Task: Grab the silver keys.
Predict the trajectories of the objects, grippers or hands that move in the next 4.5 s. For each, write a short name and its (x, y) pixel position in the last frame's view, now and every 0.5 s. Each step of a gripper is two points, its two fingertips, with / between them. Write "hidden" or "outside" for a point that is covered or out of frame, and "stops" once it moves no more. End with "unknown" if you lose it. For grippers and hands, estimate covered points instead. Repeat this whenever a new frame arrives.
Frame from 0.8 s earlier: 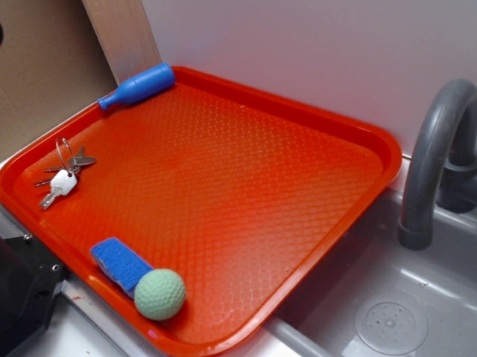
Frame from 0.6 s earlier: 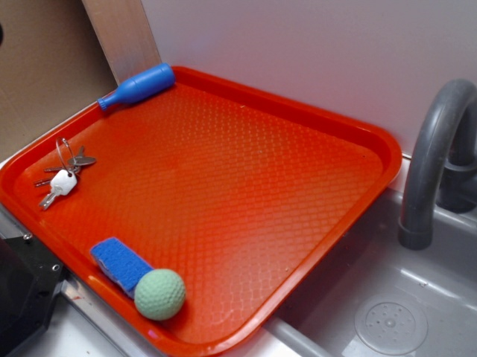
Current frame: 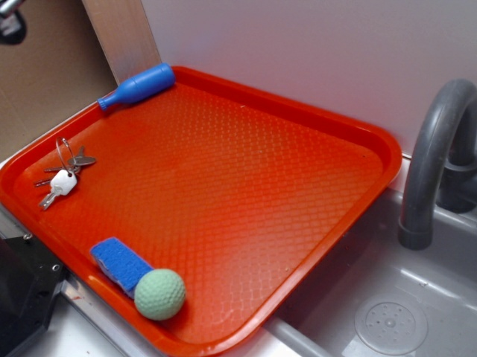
silver keys on a ring: (65, 173) (65, 173) (65, 173) (65, 173) (65, 161) (66, 146) (66, 131) (86, 88) (119, 27) (120, 2)
robot's right gripper: outside/(8, 37) outside/(41, 63) (22, 139)/(73, 126) (32, 139)/(83, 132) (38, 149)/(87, 143) (55, 167)/(80, 161) (50, 139)/(63, 137) (74, 18)/(87, 17) outside outside

